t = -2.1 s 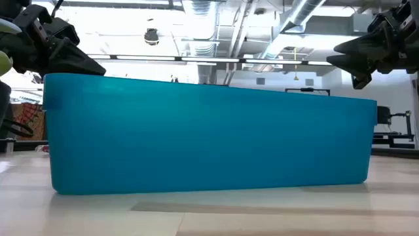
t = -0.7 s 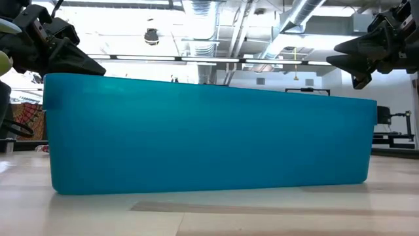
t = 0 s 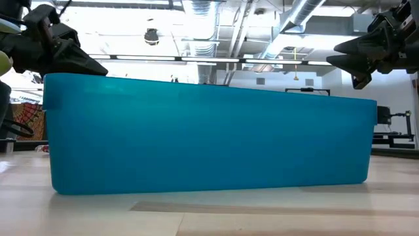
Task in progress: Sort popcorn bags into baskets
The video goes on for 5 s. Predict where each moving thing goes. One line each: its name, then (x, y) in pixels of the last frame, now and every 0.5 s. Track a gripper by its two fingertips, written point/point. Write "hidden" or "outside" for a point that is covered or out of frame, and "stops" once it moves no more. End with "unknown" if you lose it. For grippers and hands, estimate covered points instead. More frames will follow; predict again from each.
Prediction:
robot's left gripper: (116, 66)/(116, 66) (119, 69)/(119, 69) (120, 70)/(120, 70) (119, 70)/(119, 70) outside (143, 32)/(150, 29) (142, 93)/(148, 92) (131, 127)/(137, 130) (129, 146)/(130, 147) (140, 124)/(140, 124) (170, 83)/(171, 83)
robot's right gripper: (333, 52)/(326, 64) (327, 56)/(323, 63) (326, 48)/(323, 61) (325, 48)/(323, 60) (324, 47)/(323, 59) (323, 52)/(323, 68) stops

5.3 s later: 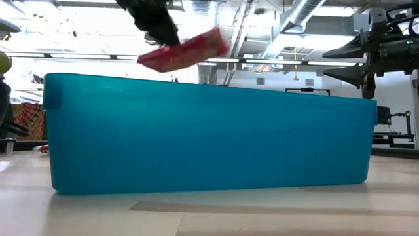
red popcorn bag: (183, 53) (184, 35) (174, 56) (154, 67) hidden hidden hidden hidden hidden hidden hidden
robot's left gripper: (187, 41)/(187, 41) (175, 34)/(175, 34) (175, 55)/(175, 55) (153, 63)/(153, 63) (155, 60)/(149, 61) (196, 30)/(189, 30) (140, 89)/(134, 88) (116, 124)/(111, 131) (98, 146)/(96, 151) (97, 149)/(96, 149) (102, 123)/(102, 123)

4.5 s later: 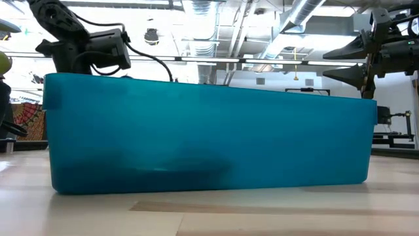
red popcorn bag: hidden hidden hidden (213, 31) (241, 38) (258, 57) (257, 63) (265, 67) (271, 70) hidden hidden
robot's left gripper: (97, 149)/(96, 149) (102, 123)/(102, 123) (154, 67)/(154, 67) (200, 31)/(199, 31) (233, 42)/(233, 42) (229, 65)/(228, 66) (236, 69)/(235, 69) (243, 74)/(240, 75) (244, 72)/(240, 74) (260, 68)/(241, 77) (231, 44)/(227, 43)

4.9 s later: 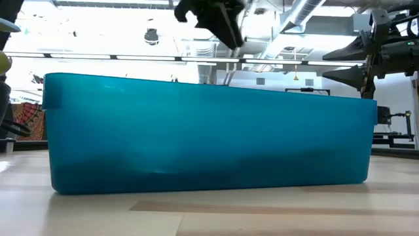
robot's left gripper: (246, 40)/(239, 42) (219, 84)/(214, 83) (223, 112)/(217, 114) (216, 138)/(209, 142) (199, 146)/(199, 146) (213, 124)/(213, 124) (227, 111)/(226, 111) (229, 125)/(221, 129) (216, 148)/(211, 152) (210, 151)/(210, 151) (212, 127)/(212, 127)

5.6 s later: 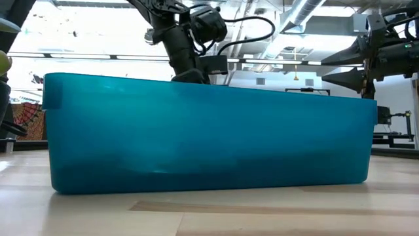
red popcorn bag: hidden hidden hidden hidden hidden (241, 50) (252, 50) (267, 60) (276, 77) (284, 89) (293, 98)
robot's left gripper: (216, 113)/(216, 113) (219, 117)/(215, 120) (206, 141)/(202, 143) (206, 137)/(206, 137) (218, 107)/(218, 107) (248, 45)/(248, 45) (267, 35)/(267, 35) (282, 45)/(282, 45) (285, 57)/(285, 57) (283, 70)/(283, 70) (286, 83)/(286, 83)

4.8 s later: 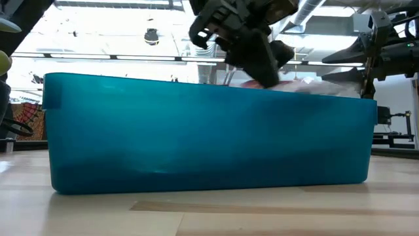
robot's left gripper: (285, 82)/(285, 82) (285, 84)/(284, 83) (287, 81)/(279, 78) (262, 60)/(261, 60) (245, 103)/(244, 105) (239, 118)/(237, 120) (239, 121)/(238, 122) (237, 32)/(241, 28) (209, 18)/(212, 12) (196, 28)/(198, 22) (196, 67)/(198, 63)
robot's right gripper: (321, 64)/(322, 80) (321, 64)/(322, 80) (321, 64)/(322, 80) (321, 63)/(322, 79) (321, 64)/(322, 80) (321, 64)/(322, 80) (321, 61)/(321, 77) (309, 68)/(312, 73) (289, 113)/(290, 113) (261, 143)/(262, 143) (238, 117)/(238, 117)

